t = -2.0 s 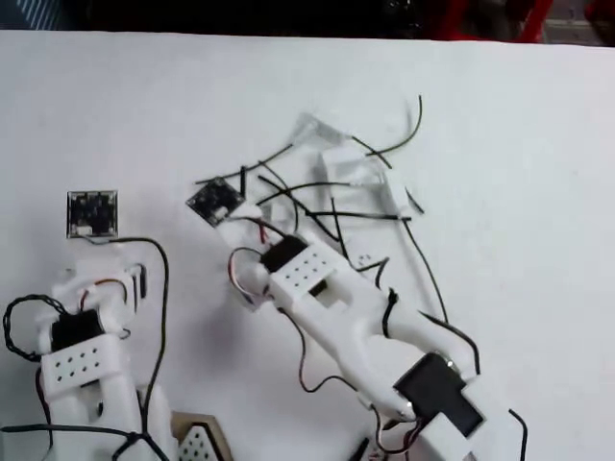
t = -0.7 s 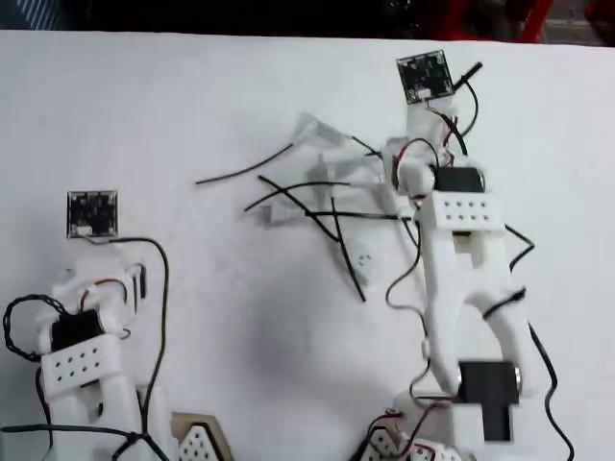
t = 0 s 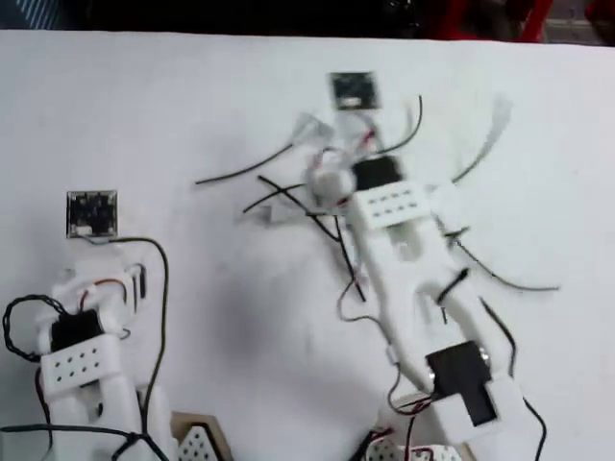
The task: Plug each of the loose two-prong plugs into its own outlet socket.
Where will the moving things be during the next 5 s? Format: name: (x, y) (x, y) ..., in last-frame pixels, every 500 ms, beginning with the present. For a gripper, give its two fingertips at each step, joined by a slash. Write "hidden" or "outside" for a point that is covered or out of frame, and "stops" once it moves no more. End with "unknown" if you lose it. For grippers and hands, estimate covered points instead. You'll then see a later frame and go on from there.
white two-prong plug with black wire: (284, 213) (284, 213) (284, 209) (283, 204) (283, 203) (283, 196) (279, 199) (278, 207) (283, 215) (261, 218) (256, 218)
right gripper: (339, 195)/(368, 190) (295, 206)/(324, 211) (292, 202)/(321, 210) (289, 198)/(318, 209) (292, 198)/(321, 209) (294, 187)/(323, 197) (293, 190)/(322, 200) (289, 200)/(317, 208) (289, 196)/(316, 203) (285, 195)/(312, 192) (283, 203)/(312, 198)

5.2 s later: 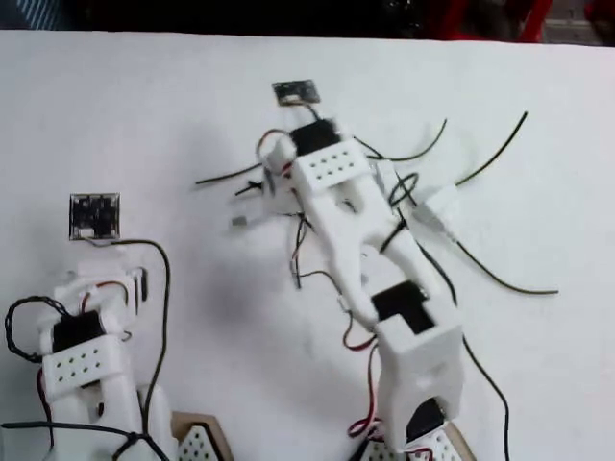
white two-prong plug with black wire: (256, 218) (254, 213) (252, 206) (253, 214) (257, 226) (258, 230) (262, 228) (276, 226) (294, 235) (311, 254) (324, 272)
right gripper: (283, 206)/(312, 202) (258, 207)/(287, 209) (257, 205)/(286, 211) (259, 208)/(287, 216) (265, 212)/(290, 220) (268, 216)/(291, 223) (270, 218)/(293, 226) (278, 221)/(302, 228) (287, 230)/(311, 228) (299, 239)/(322, 228) (313, 256)/(336, 240)

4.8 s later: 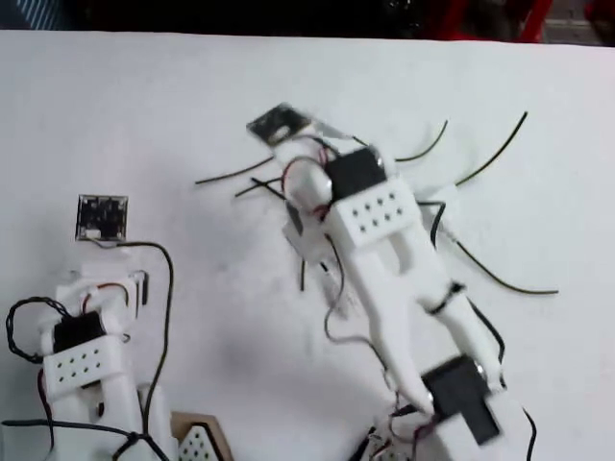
white two-prong plug with black wire: (324, 272) (324, 272) (324, 272) (324, 272) (324, 272) (324, 272) (324, 272) (324, 273) (324, 274) (309, 266) (295, 257)
left gripper: (119, 287)/(135, 288) (119, 287)/(135, 288) (119, 287)/(135, 288) (119, 287)/(135, 288) (119, 287)/(135, 288) (119, 287)/(135, 288) (119, 287)/(135, 288) (119, 287)/(135, 288) (119, 287)/(135, 288) (126, 263)/(144, 263) (132, 239)/(153, 237)
right gripper: (311, 251)/(334, 235) (315, 264)/(339, 247) (319, 277)/(343, 259) (322, 287)/(346, 269) (322, 284)/(346, 268) (322, 282)/(346, 267) (321, 281)/(342, 268) (319, 280)/(337, 269) (318, 279)/(332, 271) (303, 270)/(318, 261) (287, 261)/(305, 252)

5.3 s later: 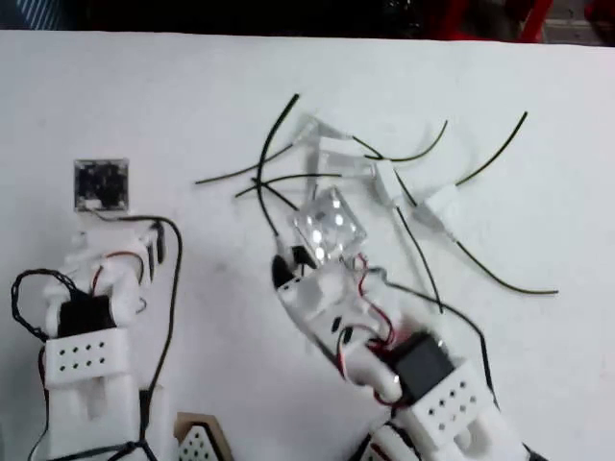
white two-prong plug with black wire: (286, 253) (259, 272) (262, 273) (264, 275) (292, 261) (349, 232) (418, 205) (436, 200) stops
left gripper: (136, 225)/(159, 222) (157, 197)/(197, 197) (196, 211)/(236, 222) (226, 221)/(266, 240) (214, 221)/(258, 239) (184, 220)/(233, 229) (234, 216)/(265, 245) (284, 234)/(304, 269) (301, 235)/(320, 270) (310, 231)/(330, 263) (319, 227)/(339, 257)
right gripper: (278, 255)/(297, 246) (246, 268)/(262, 259) (249, 269)/(265, 259) (250, 270)/(268, 260) (277, 255)/(294, 248) (336, 225)/(352, 222) (407, 197)/(420, 197) (425, 190)/(437, 191) stops

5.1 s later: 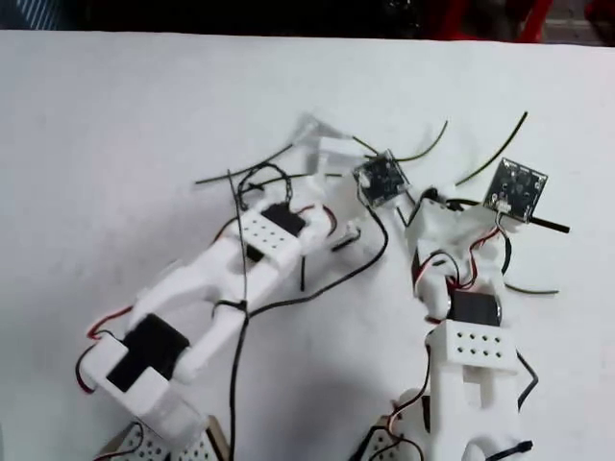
white outlet socket with black wire: (356, 260) (357, 266) (360, 271) (356, 281) (340, 296) (323, 311) (314, 313) (309, 305) (291, 295) (258, 274) (235, 275)
left gripper: (321, 227)/(341, 255) (322, 231)/(338, 263) (327, 237)/(344, 266) (329, 245)/(351, 270) (316, 258)/(340, 284) (303, 271)/(328, 297) (298, 280)/(323, 310) (299, 286)/(322, 322) (283, 281)/(305, 318) (250, 259)/(270, 291) (229, 260)/(245, 294)

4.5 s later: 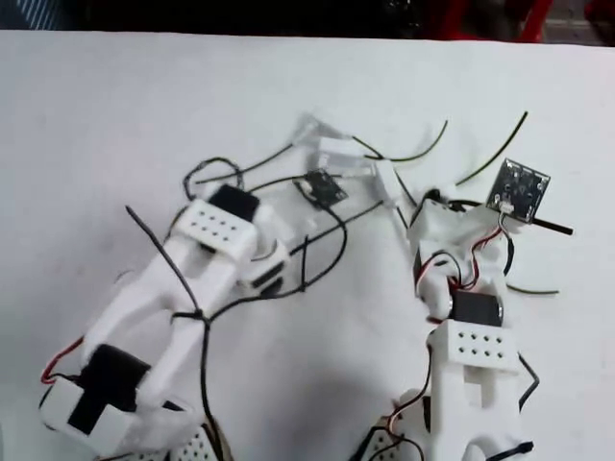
white two-prong plug with black wire: (439, 201) (439, 201) (439, 201) (439, 201) (439, 201) (439, 201) (439, 201) (439, 201) (439, 201) (437, 201) (315, 243)
white outlet socket with black wire: (258, 274) (235, 275) (237, 284) (229, 279) (220, 274) (211, 269) (223, 265) (235, 261) (258, 259) stops
left gripper: (250, 259)/(270, 291) (229, 260)/(245, 294) (231, 270)/(247, 305) (220, 264)/(234, 301) (209, 259)/(220, 296) (199, 254)/(207, 292) (213, 249)/(227, 283) (227, 244)/(247, 274) (247, 235)/(277, 266) (238, 214)/(272, 248) (151, 243)/(189, 250)
right gripper: (429, 191)/(440, 192) (429, 191)/(440, 192) (429, 191)/(440, 192) (429, 191)/(440, 192) (429, 191)/(440, 192) (429, 191)/(440, 192) (429, 191)/(440, 192) (429, 191)/(440, 192) (429, 191)/(440, 192) (427, 191)/(438, 192) (305, 245)/(319, 238)

